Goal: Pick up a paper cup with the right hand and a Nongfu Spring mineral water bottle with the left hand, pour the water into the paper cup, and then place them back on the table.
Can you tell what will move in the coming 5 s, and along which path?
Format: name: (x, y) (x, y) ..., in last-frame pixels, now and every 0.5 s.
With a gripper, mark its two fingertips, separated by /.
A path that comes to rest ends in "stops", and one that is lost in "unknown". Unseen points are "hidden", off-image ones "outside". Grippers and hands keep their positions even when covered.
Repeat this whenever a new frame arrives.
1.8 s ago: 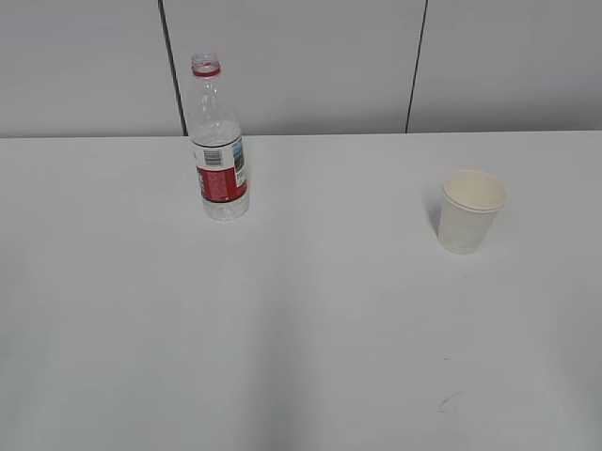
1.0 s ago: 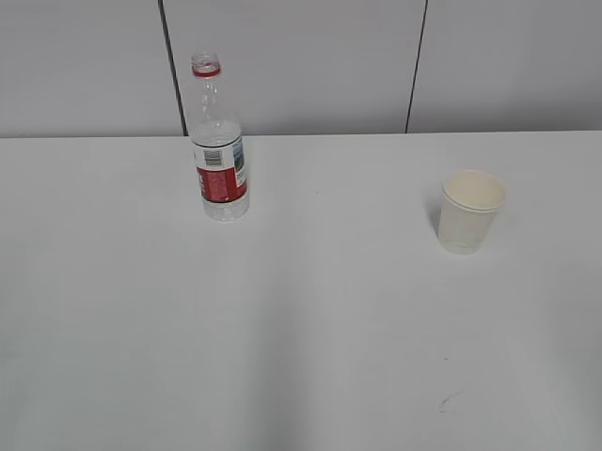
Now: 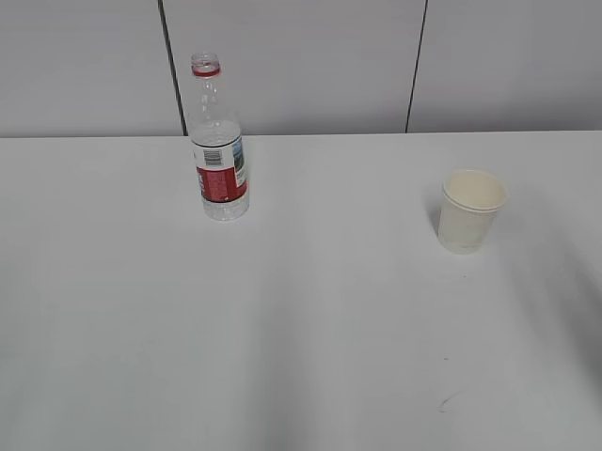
white paper cup: (469, 211) (469, 211) (469, 211) (469, 211) (469, 211) (469, 211) (469, 211) (461, 202) (452, 192) (443, 183) (409, 168)
robot's right gripper: outside (597, 187)/outside (539, 213)/(596, 198) (495, 248)/(545, 232) (475, 266)/(519, 255) (463, 229)/(511, 218) (451, 220)/(496, 213) (440, 222)/(482, 214) (439, 221)/(471, 213) (420, 196)/(450, 185) (383, 184)/(411, 172)

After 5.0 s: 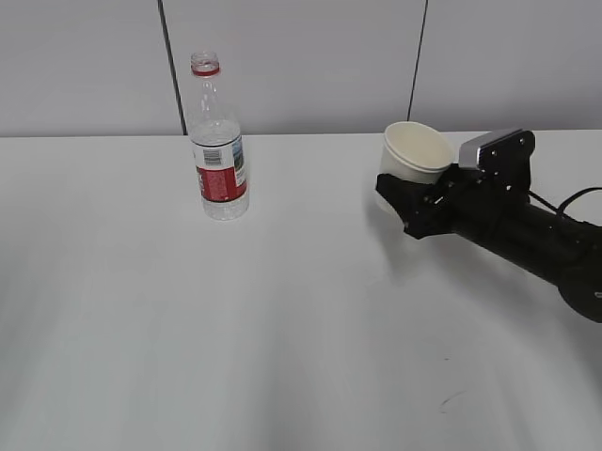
clear water bottle with red label: (218, 148) (218, 148) (218, 148) (218, 148) (218, 148) (218, 148) (216, 146) (205, 137) (193, 128) (188, 124) (188, 123)
white paper cup: (413, 167) (361, 176) (356, 180) (353, 185) (352, 186) (352, 186) (352, 186) (309, 191) (267, 196) (251, 201) (251, 206)
robot's left gripper: outside outside (100, 165)/(149, 170) (164, 158)/(211, 169) (194, 157)/(237, 166) (213, 153)/(250, 161) (221, 156)/(244, 162) (224, 153)/(244, 161) (185, 126)/(204, 140) (194, 121)/(211, 144) (190, 108)/(206, 134)
robot's right gripper: (386, 183)/(415, 171) (339, 194)/(365, 176) (336, 198)/(363, 179) (333, 203)/(360, 184) (333, 203)/(360, 184) (333, 203)/(360, 184) (334, 204)/(360, 185) (318, 213)/(343, 191) (247, 212)/(271, 186) (236, 239)/(258, 213) (237, 232)/(260, 207)

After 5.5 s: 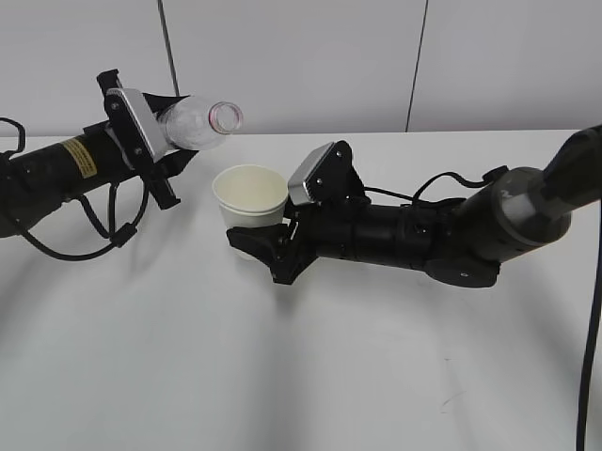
robot's left gripper: (191, 105)/(204, 134) (193, 99)/(204, 129) (184, 89)/(196, 118) (185, 89)/(196, 118) (189, 90)/(198, 119) stops
robot's right gripper: (238, 231)/(260, 205) (240, 232)/(263, 206) (240, 235)/(262, 210) (243, 239)/(266, 214) stops

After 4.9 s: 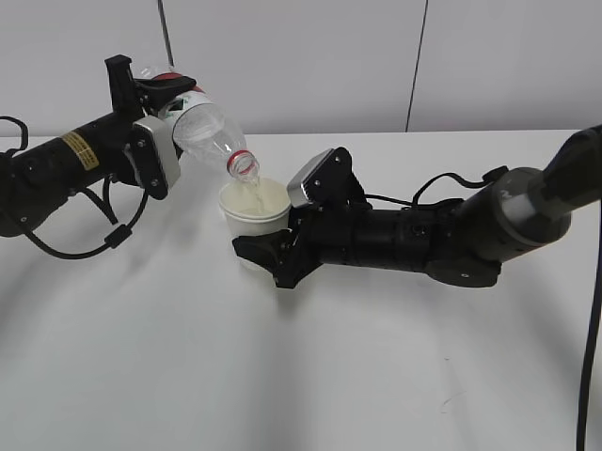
clear water bottle with red label: (197, 120) (197, 118) (192, 113) (181, 97) (177, 105) (180, 110) (182, 115) stops
white paper cup: (256, 222) (256, 222) (258, 217) (288, 183) (371, 150) (404, 147) (398, 158) (394, 162) (392, 166) stops
robot's left gripper: (192, 88)/(199, 116) (192, 87)/(199, 114) (190, 86)/(201, 115) (185, 96)/(205, 116) (188, 117)/(207, 128) (189, 122)/(208, 130) stops
robot's right gripper: (243, 241)/(266, 216) (243, 241)/(266, 217) (245, 237)/(268, 213) (278, 195)/(306, 179) (367, 162)/(396, 152) (387, 164)/(417, 154) (381, 171)/(410, 161) (380, 174)/(408, 164) (375, 178)/(406, 166) (374, 181)/(408, 169) (376, 194)/(409, 182)

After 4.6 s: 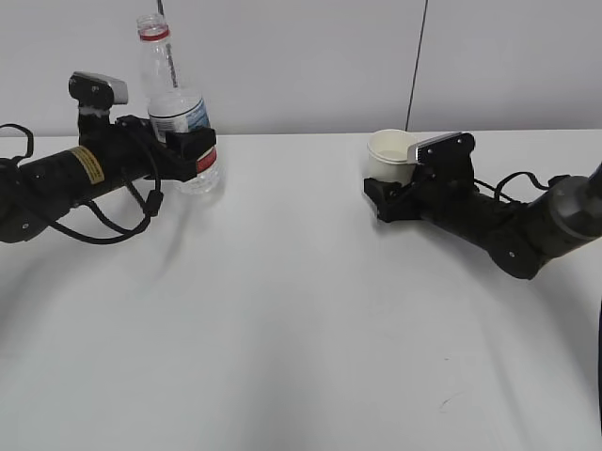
clear water bottle with red label: (182, 115) (182, 115) (182, 116) (184, 132) (187, 144) (190, 148) stops
robot's left gripper: (190, 126)/(209, 133) (190, 126)/(209, 133) (190, 126)/(209, 134) (189, 138)/(208, 146) (192, 154)/(213, 162) (188, 155)/(218, 167) (179, 176)/(210, 188) (163, 189)/(195, 200) (118, 142)/(162, 158) (83, 265)/(132, 279) (16, 302)/(55, 327)
robot's right gripper: (375, 185)/(408, 173) (378, 192)/(412, 179) (393, 201)/(430, 190) (417, 185)/(458, 173) (409, 213)/(447, 194) (407, 217)/(444, 197) (406, 213)/(443, 193) (405, 212)/(442, 193) (420, 206)/(462, 191) (467, 272)/(511, 247) (450, 286)/(495, 264)

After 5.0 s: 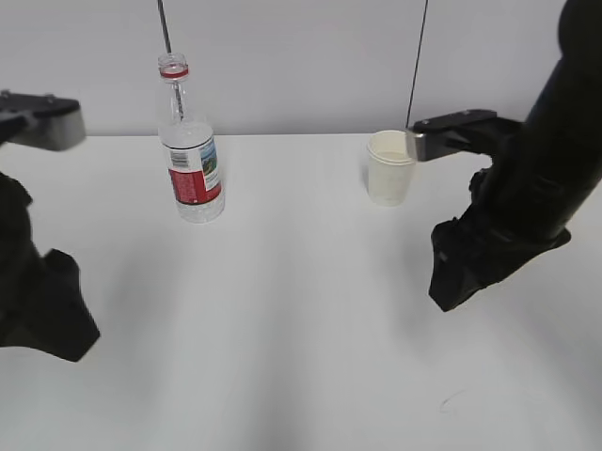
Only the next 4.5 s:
robot's left gripper: (28, 312)/(66, 335) outside outside outside outside outside outside outside stops
robot's right gripper: (446, 292)/(490, 270) (593, 294)/outside outside outside outside outside outside outside outside outside

